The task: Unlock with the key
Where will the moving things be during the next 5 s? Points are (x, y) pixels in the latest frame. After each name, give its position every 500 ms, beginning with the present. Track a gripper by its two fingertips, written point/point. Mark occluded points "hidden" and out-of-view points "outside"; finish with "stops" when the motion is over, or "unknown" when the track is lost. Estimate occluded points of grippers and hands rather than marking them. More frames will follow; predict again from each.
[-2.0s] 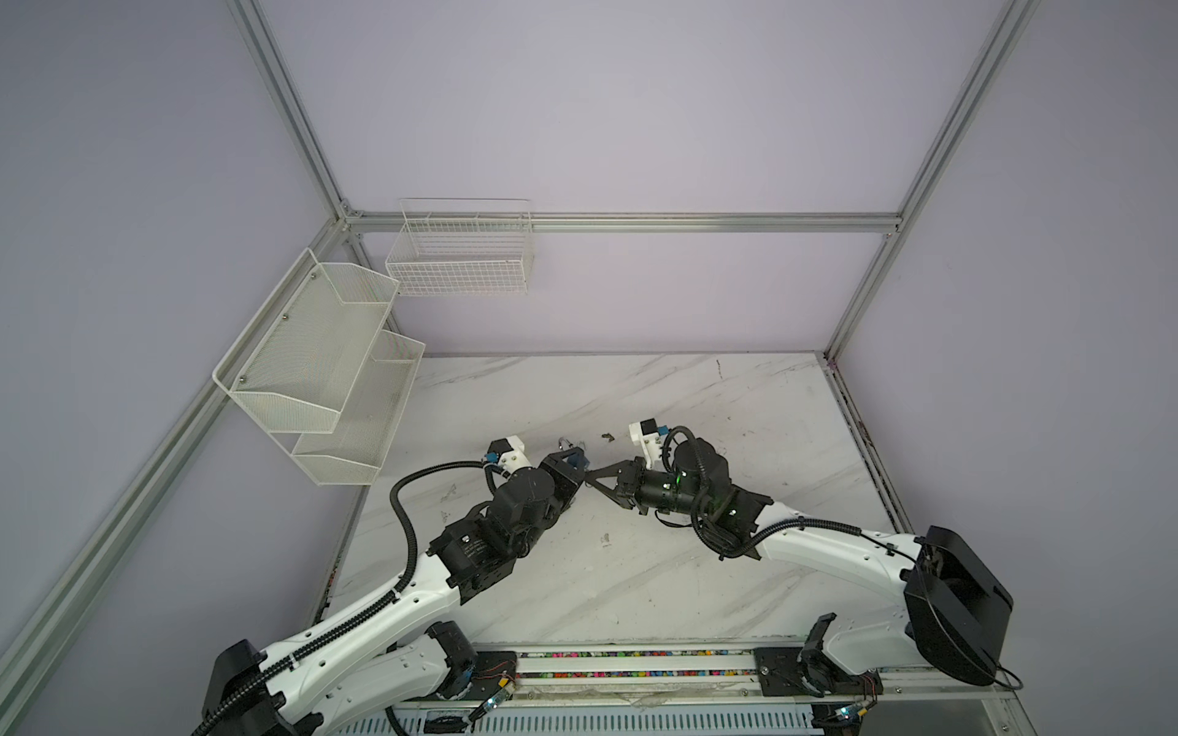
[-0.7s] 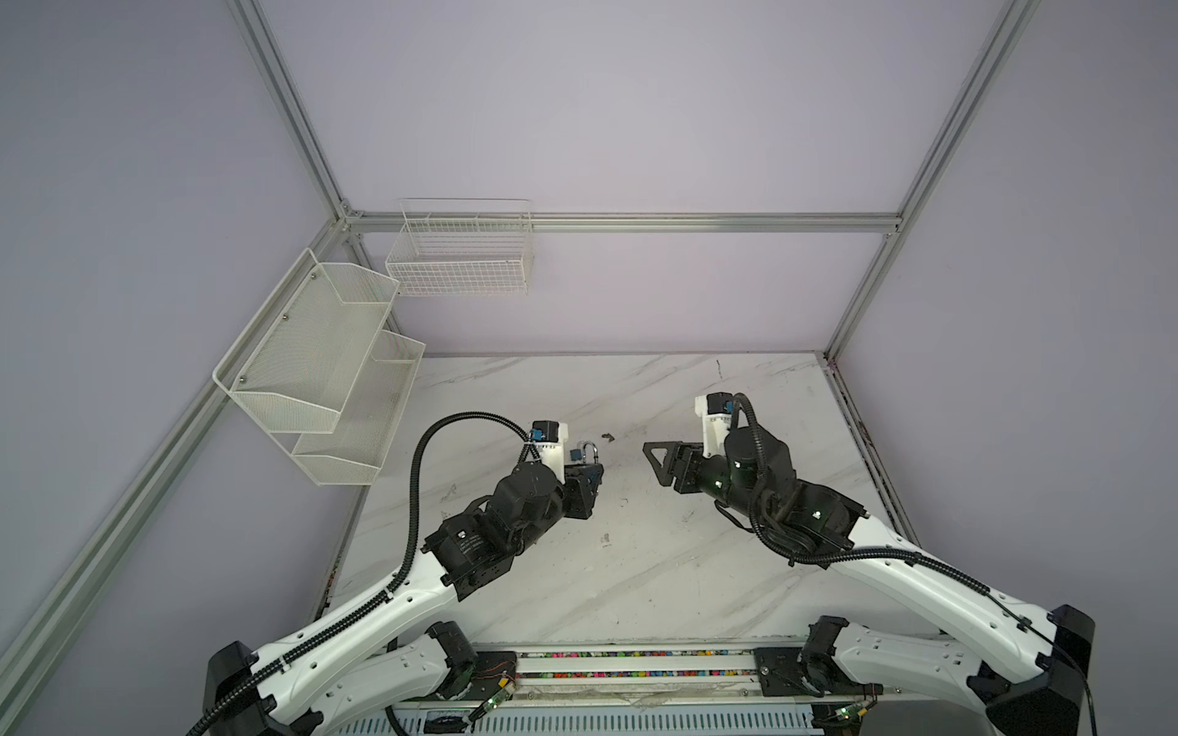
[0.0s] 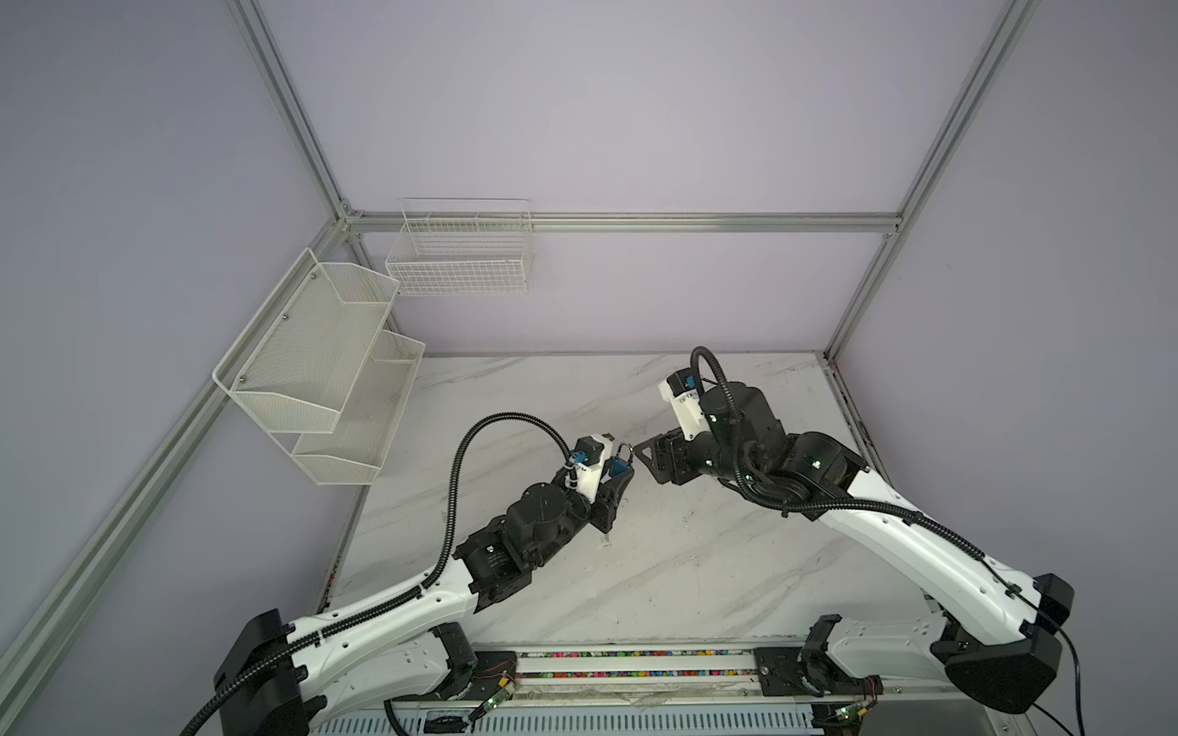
robot's right gripper: (636, 450)/(669, 436) (622, 435)/(657, 421) (627, 437)/(663, 421) (635, 438)/(676, 422) (644, 443)/(684, 426) (640, 439)/(679, 422) (648, 447)/(687, 432) (655, 445)/(693, 430) (640, 440)/(677, 426) (652, 445)/(689, 432) (658, 448)/(694, 436)

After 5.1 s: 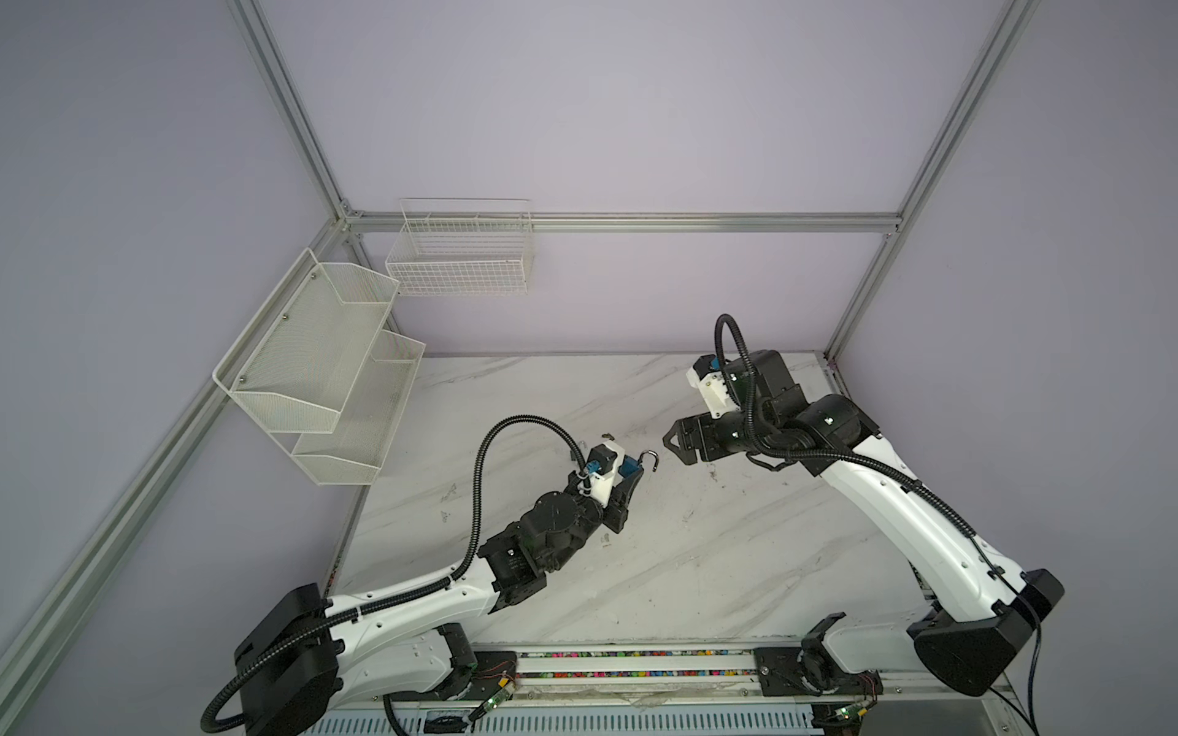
robot's left gripper: (625, 459)/(640, 469) (636, 459)/(652, 464) (631, 459)/(646, 458) (633, 467)/(647, 466) (630, 469)/(647, 468) (617, 438)/(641, 433) (509, 456)/(539, 447) (464, 495)/(494, 480) (456, 504)/(486, 488) stops
robot's right gripper: (665, 441)/(703, 430) (701, 415)/(749, 418) (705, 421)/(748, 431) (699, 418)/(740, 428) (698, 419)/(738, 429) (689, 413)/(729, 420) (599, 476)/(642, 470) (533, 532)/(567, 522) (523, 536)/(542, 526) (524, 542)/(536, 534) (525, 540)/(532, 536)

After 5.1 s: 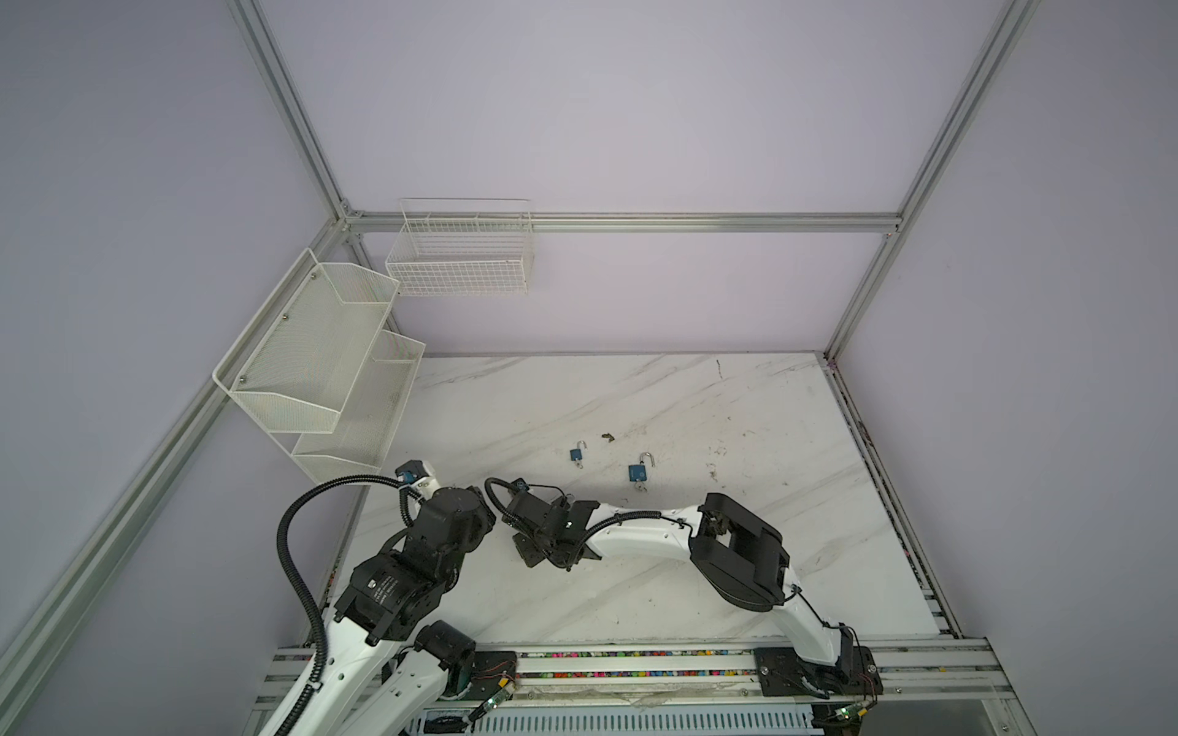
robot's left gripper: (450, 509)/(480, 491) (453, 510)/(483, 493) (480, 505)/(505, 486) (544, 476)/(554, 453) (551, 456)/(549, 431) (558, 451)/(551, 426) (555, 450)/(547, 428) (553, 446)/(547, 433) (557, 449)/(549, 430) (551, 442)/(540, 426) (546, 438)/(543, 434)
robot's right gripper: (527, 540)/(532, 536) (542, 541)/(544, 539) (570, 517)/(572, 515) (579, 462)/(581, 462) (569, 444)/(571, 444) (547, 441)/(549, 440) stops

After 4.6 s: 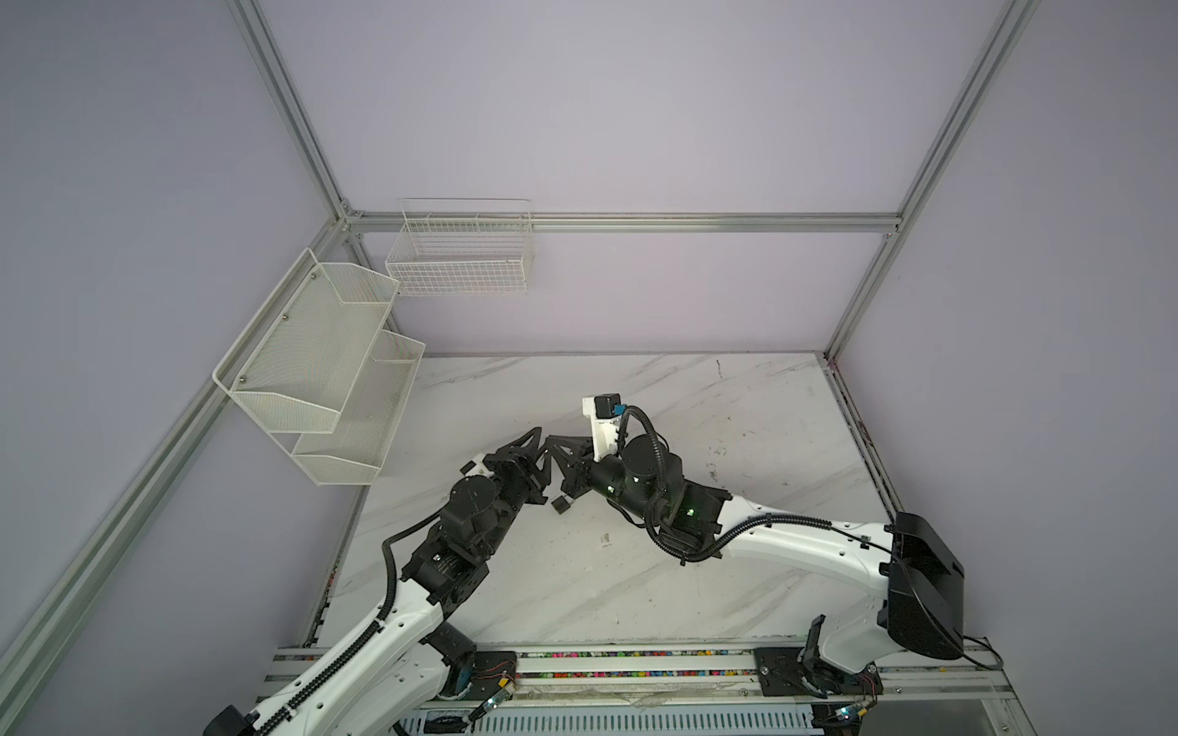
robot's left gripper: (549, 443)/(541, 429) (545, 437)/(544, 435) (543, 434)/(543, 433) (569, 433)/(570, 433) (598, 431)/(599, 431) (603, 429)/(604, 430) (604, 429)/(604, 429) (602, 427)/(602, 427) (596, 422)/(606, 429) (544, 426)/(573, 428) (535, 477)/(570, 474)
robot's right gripper: (546, 442)/(547, 441) (546, 442)/(547, 441) (551, 448)/(567, 440) (592, 467)/(605, 458) (592, 472)/(595, 466) (590, 464)/(590, 459) (591, 459)/(591, 457) (590, 458)/(590, 457) (589, 455)/(589, 455) (623, 438)/(623, 437) (642, 475)/(643, 474)

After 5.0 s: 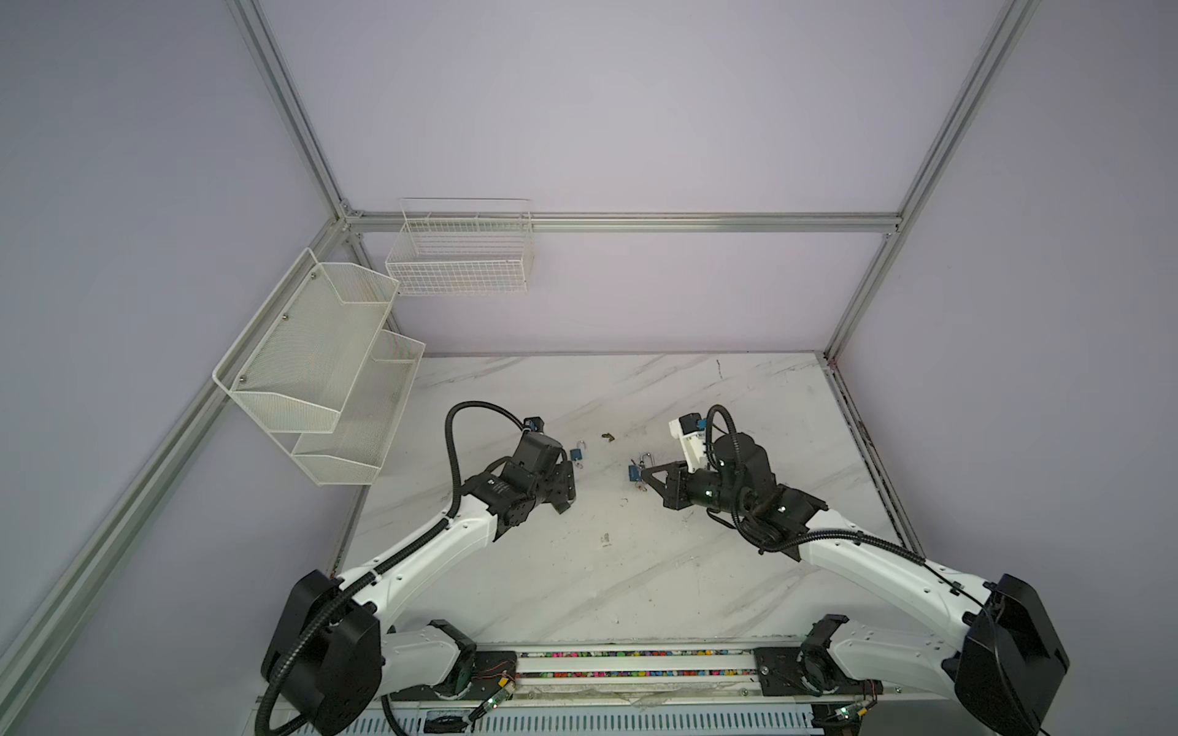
small silver key: (637, 466) (634, 471) (630, 476) (630, 478) (630, 478) (630, 478) (630, 480) (630, 480) (627, 482) (616, 493) (605, 505)
robot's left gripper: (535, 477)/(570, 474) (540, 485)/(574, 486) (550, 496)/(582, 497) (559, 507)/(588, 510) (560, 499)/(586, 500) (559, 504)/(583, 502) (560, 504)/(581, 501) (558, 507)/(576, 504) (562, 505)/(575, 502) (568, 482)/(581, 477) (582, 468)/(593, 460)
robot's right gripper: (642, 475)/(643, 474) (643, 482)/(644, 482) (638, 484)/(640, 484) (636, 488)/(638, 487) (636, 488)/(637, 487) (636, 488)/(637, 487) (636, 489)/(637, 488) (636, 488)/(637, 488) (636, 488)/(637, 488) (647, 486)/(649, 486) (616, 511)/(618, 510)

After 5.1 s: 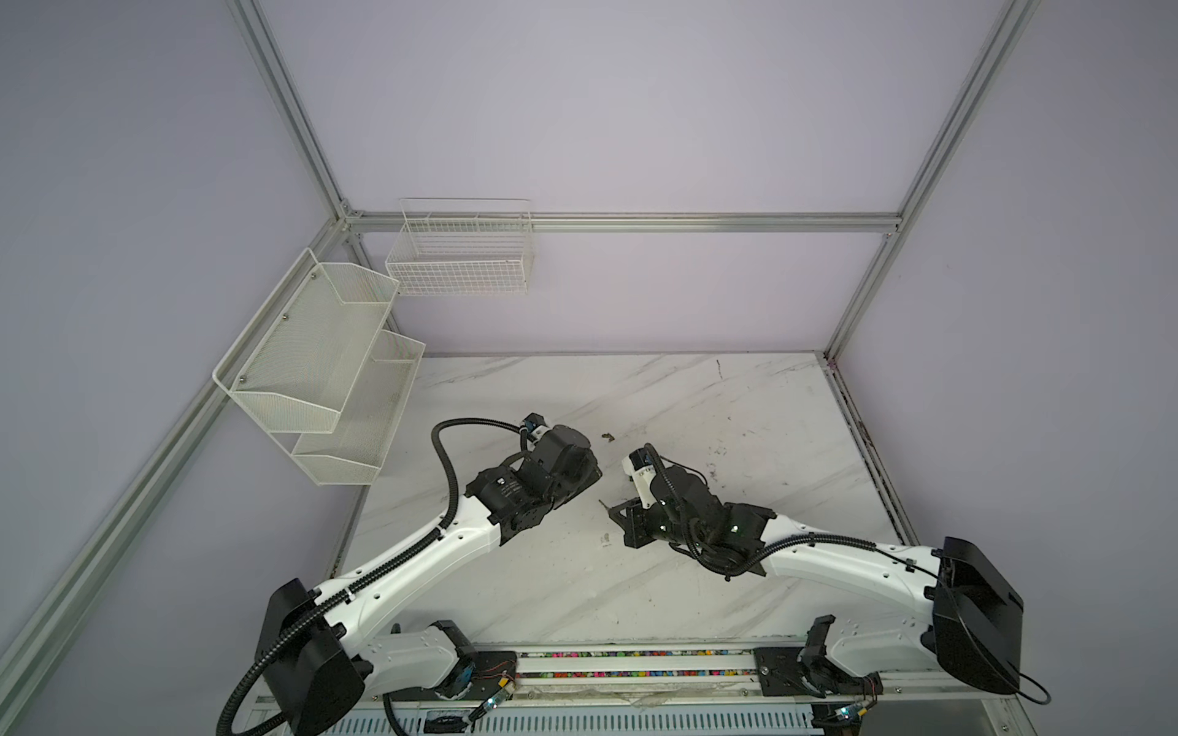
small silver key: (604, 506) (597, 482) (591, 480) (589, 479) hidden hidden (589, 471) (592, 469) (588, 462) stops
robot's left gripper: (583, 468)/(594, 460) (581, 466)/(592, 458) (579, 465)/(590, 457) (576, 466)/(587, 457) (572, 466)/(583, 457) (573, 464)/(584, 455) (574, 469)/(585, 461) (571, 459)/(577, 448) stops
robot's right gripper: (611, 512)/(613, 511) (602, 490)/(604, 489) (596, 487)/(598, 487) (595, 485)/(597, 484) (589, 485)/(590, 485) (587, 483)/(588, 483) (599, 473)/(600, 473) (594, 476)/(596, 475) (598, 465)/(599, 465) stops

